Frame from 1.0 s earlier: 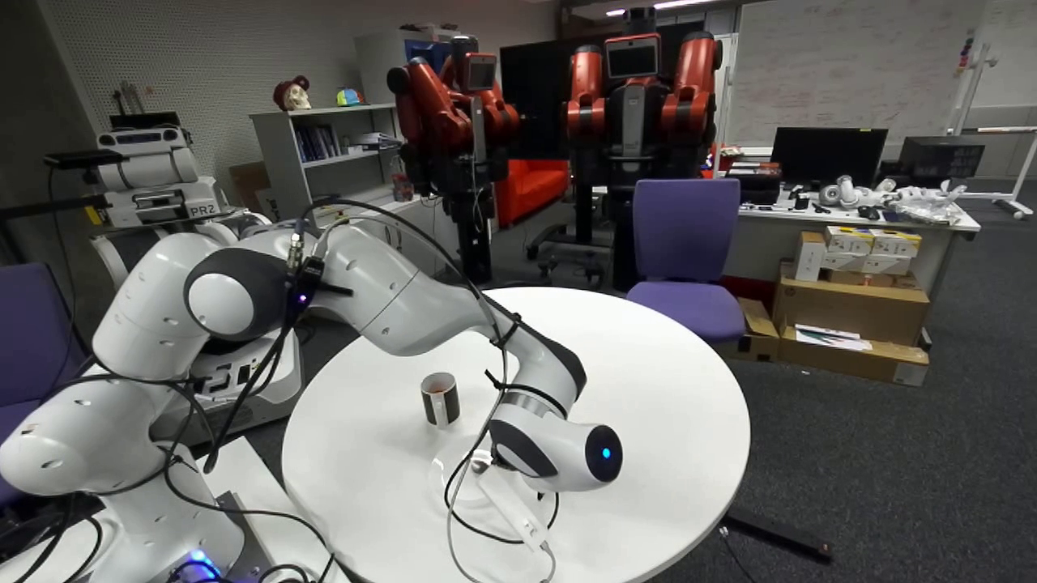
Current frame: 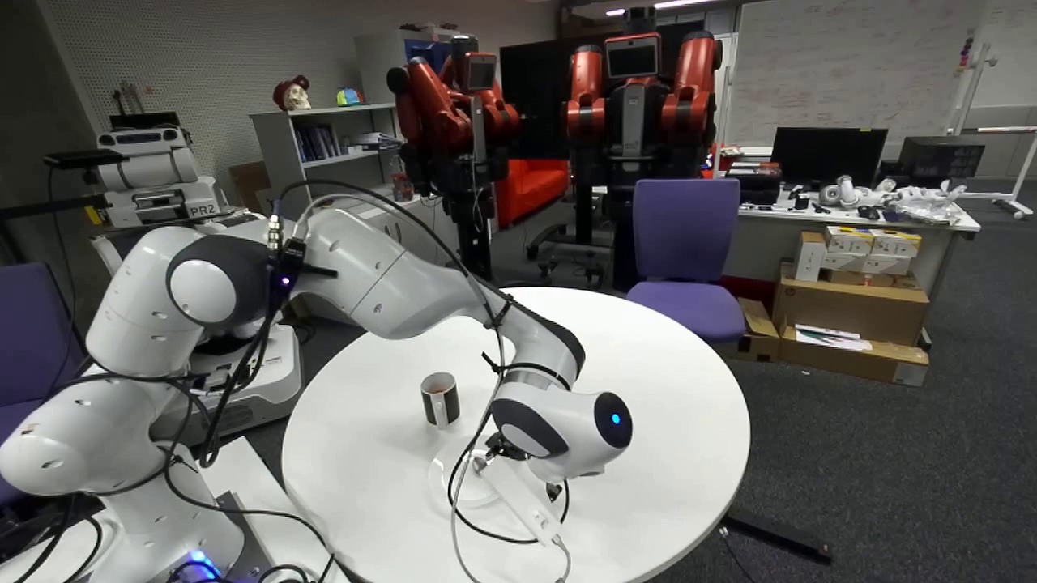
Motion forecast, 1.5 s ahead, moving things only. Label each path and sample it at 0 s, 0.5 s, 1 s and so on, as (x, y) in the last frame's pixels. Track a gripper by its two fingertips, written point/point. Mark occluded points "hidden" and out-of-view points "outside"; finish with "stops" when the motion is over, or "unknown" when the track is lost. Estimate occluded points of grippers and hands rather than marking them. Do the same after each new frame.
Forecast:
gripper: (521, 498)/(490, 462) (531, 459)/(491, 426) (525, 370)/(483, 346) (496, 310)/(456, 296)

